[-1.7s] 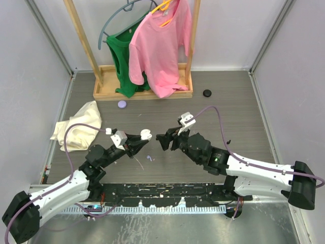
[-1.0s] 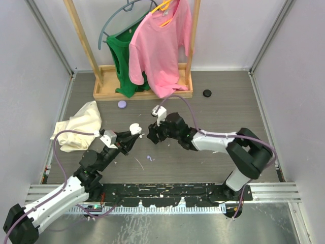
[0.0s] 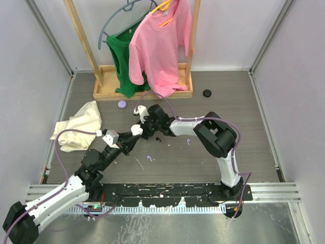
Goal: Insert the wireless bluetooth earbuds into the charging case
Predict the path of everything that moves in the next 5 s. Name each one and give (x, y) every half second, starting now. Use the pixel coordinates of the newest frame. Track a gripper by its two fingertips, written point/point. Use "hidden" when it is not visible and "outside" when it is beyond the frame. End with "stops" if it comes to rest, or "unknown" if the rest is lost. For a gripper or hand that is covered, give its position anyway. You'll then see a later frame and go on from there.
robot's right gripper: (138, 136)/(142, 130) (139, 136)/(142, 131) (141, 136)/(144, 132) (146, 133)/(149, 130) (165, 130)/(169, 129) (175, 139)/(180, 137) (174, 142)/(183, 139) (172, 138)/(181, 133) (174, 138)/(180, 133) (175, 140)/(179, 136) (176, 140)/(178, 138)

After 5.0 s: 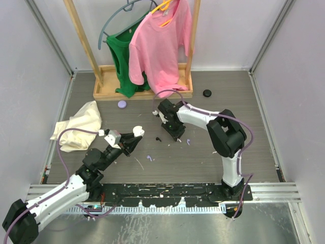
white charging case: (138, 131) (140, 132) (143, 135) (145, 136) (146, 137) (146, 137) (146, 137) (147, 138) (150, 138) stops
white earbud: (179, 140) hidden hidden hidden hidden hidden hidden (149, 139) (151, 139) hidden hidden
robot's left gripper: (138, 133)/(141, 136) (139, 134)/(142, 136) (143, 136)/(145, 139) (145, 138)/(147, 140) (146, 138)/(148, 141) (146, 138)/(148, 142) (146, 138)/(148, 142) (146, 139)/(148, 142) (149, 138)/(151, 141) stops
robot's right gripper: (176, 140)/(178, 138) (170, 130)/(173, 129) (161, 126)/(164, 124) (147, 131)/(150, 129) (142, 136)/(145, 133) (144, 138)/(146, 135) (143, 139)/(148, 135) (146, 135)/(155, 128) (149, 134)/(156, 124) (147, 143)/(150, 134) (149, 142)/(151, 133)

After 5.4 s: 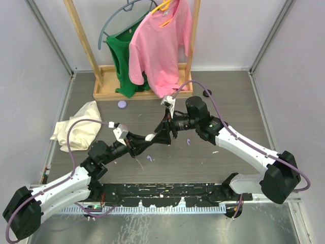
white charging case: (151, 138) (155, 133) (160, 129) (168, 125) (173, 125) stops
robot's left gripper: (150, 138)/(152, 141) (152, 135)/(154, 137) (158, 130)/(161, 131) (167, 126)/(170, 126) (173, 126)/(176, 126) (165, 125)/(176, 124) (146, 121)/(161, 121) (120, 119)/(137, 117) (110, 121)/(126, 115) (114, 108)/(129, 105) (116, 105)/(128, 104)
robot's right gripper: (152, 141)/(155, 131) (162, 135)/(171, 126) (184, 128)/(200, 125) (195, 126)/(213, 127) (194, 129)/(212, 130) (192, 130)/(209, 130) (189, 126)/(207, 125) (207, 116)/(225, 121) (214, 122)/(230, 129) (206, 124)/(221, 129) (204, 125)/(219, 129)

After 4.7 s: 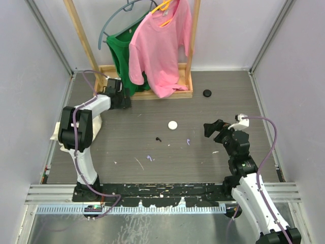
purple charging case: hidden (121, 105) (122, 111) (126, 118) (134, 122) (141, 127) (146, 127) (149, 128) (151, 127) (154, 126) (160, 125)
robot's left gripper: (116, 107)/(129, 105) (117, 105)/(127, 103) (118, 109)/(126, 107) (122, 118)/(129, 114) (129, 129)/(135, 124) (140, 129)/(144, 123) (145, 129)/(148, 123) (148, 129)/(151, 124) (149, 129)/(153, 124) (150, 129)/(153, 123) (145, 126)/(152, 123)
robot's right gripper: (205, 125)/(220, 128) (204, 126)/(220, 129) (201, 130)/(216, 132) (191, 135)/(204, 135) (174, 138)/(187, 134) (160, 139)/(174, 134) (150, 135)/(163, 130) (148, 131)/(158, 127) (149, 128)/(157, 126) (150, 127)/(154, 126) (160, 124)/(164, 122)

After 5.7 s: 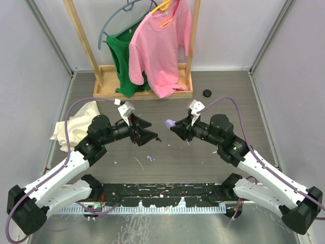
purple charging case: (170, 124) (168, 131) (165, 137) (165, 139) (165, 137) (168, 136) (171, 135) (173, 136) (171, 140) stops
robot's left gripper: (151, 125)/(157, 134) (160, 130)/(161, 140) (163, 134)/(163, 142) (164, 138)/(164, 141) (163, 136)/(164, 139) (165, 133)/(166, 136) (170, 132)/(170, 136) (171, 133)/(172, 136) (170, 136)/(170, 140) (166, 136)/(168, 146) (165, 134)/(168, 143)
robot's right gripper: (171, 128)/(174, 124) (168, 138)/(169, 133) (167, 141)/(168, 136) (166, 142)/(166, 138) (168, 144)/(170, 134) (168, 144)/(170, 136) (168, 142)/(170, 134) (169, 141)/(170, 134) (169, 143)/(169, 138) (168, 147)/(168, 141) (167, 147)/(167, 142)

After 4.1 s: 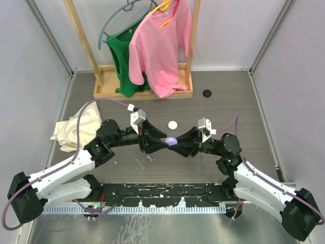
purple charging case: (171, 142) (170, 142) (170, 142) (171, 142) (174, 143) (177, 143) (180, 142) stops
robot's left gripper: (167, 136)/(168, 144) (166, 136)/(168, 145) (164, 133)/(168, 142) (161, 128)/(167, 136) (144, 131)/(157, 137) (131, 145)/(146, 144) (130, 158)/(148, 156) (139, 158)/(154, 159) (140, 158)/(153, 159) (135, 158)/(145, 159) (139, 153)/(147, 154)
robot's right gripper: (168, 146)/(169, 141) (167, 147)/(167, 142) (167, 147)/(167, 142) (167, 148)/(168, 143) (172, 148)/(173, 143) (175, 150)/(177, 145) (177, 147)/(179, 142) stops

